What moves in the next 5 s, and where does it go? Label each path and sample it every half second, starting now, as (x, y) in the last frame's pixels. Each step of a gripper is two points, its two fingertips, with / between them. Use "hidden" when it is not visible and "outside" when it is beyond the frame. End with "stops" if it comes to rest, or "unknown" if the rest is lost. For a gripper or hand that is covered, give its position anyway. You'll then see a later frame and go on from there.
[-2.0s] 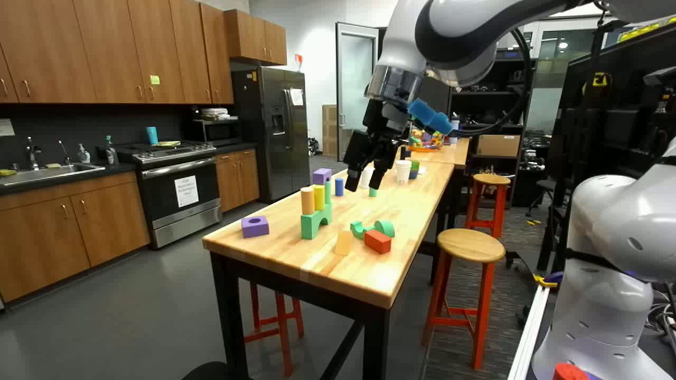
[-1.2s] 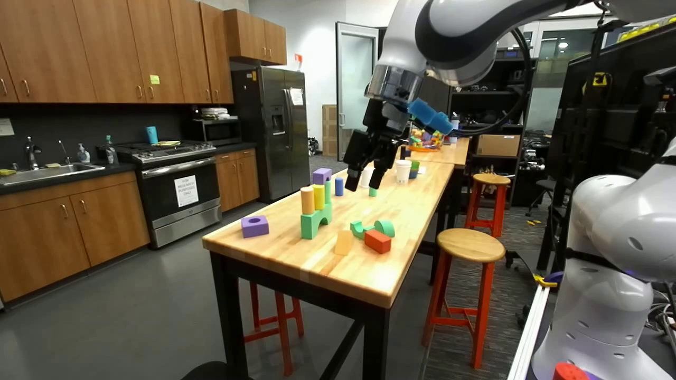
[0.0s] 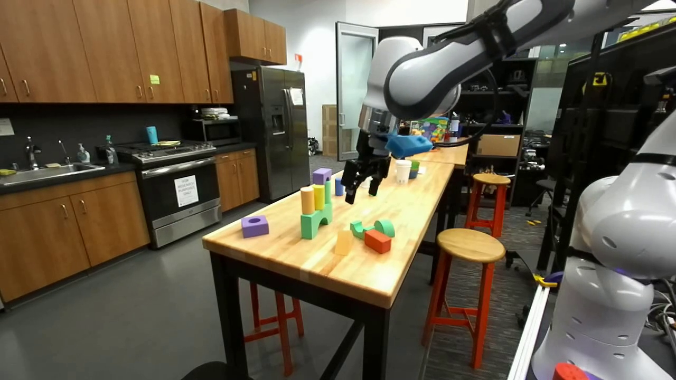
gripper: (370, 197)/(349, 204) (377, 194)/(356, 205) (380, 205)/(359, 216) (374, 212)/(352, 223) (364, 211)/(343, 221) (356, 218)/(332, 224) (363, 218)/(340, 223) (365, 222)/(346, 230) (368, 219)/(353, 227) stops

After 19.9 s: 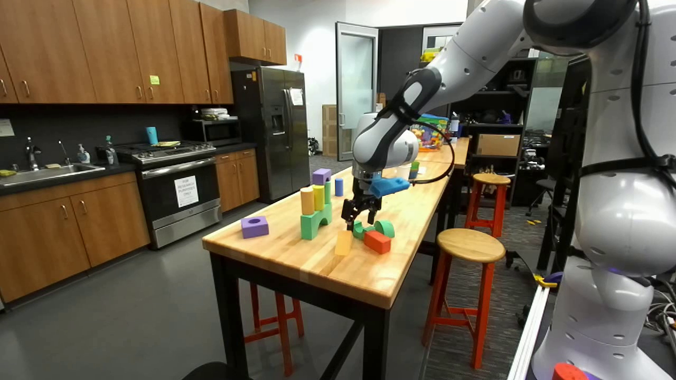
small green arch block: (363, 230) (363, 230) (363, 230) (363, 230) (365, 230) (365, 230) (365, 229) (366, 228) (367, 225) (355, 215) (360, 209)
gripper: (369, 225)/(350, 232) (369, 225)/(350, 232) (369, 225)/(350, 232) (369, 225)/(350, 232) (371, 226)/(353, 235) (372, 230)/(356, 239) (363, 234)/(355, 239) (365, 232)/(358, 237) (367, 227)/(359, 232) (355, 218)/(346, 221) (355, 209)/(346, 212)

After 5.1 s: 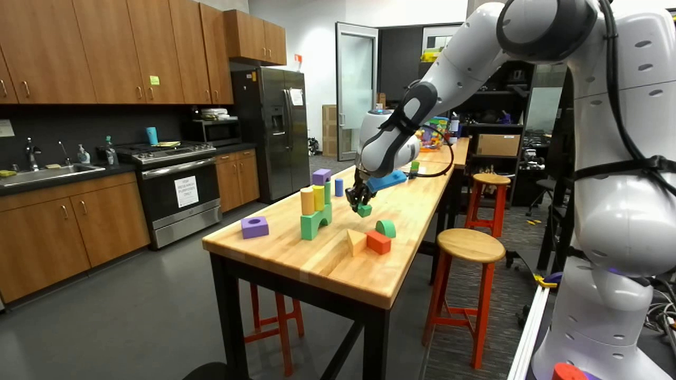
small green arch block: (362, 208) (362, 204) (362, 201) (361, 201) (359, 206) (351, 200) (347, 193) (354, 186) (360, 178) (370, 176) (387, 187)
gripper: (363, 208)/(354, 211) (371, 197)/(363, 199) (363, 196)/(355, 197) (359, 205)/(351, 206) (360, 208)/(352, 209) (350, 207)/(341, 206) (347, 195)/(338, 194) (349, 178)/(340, 177) (349, 164)/(340, 163) (374, 172)/(365, 172) (388, 183)/(379, 184)

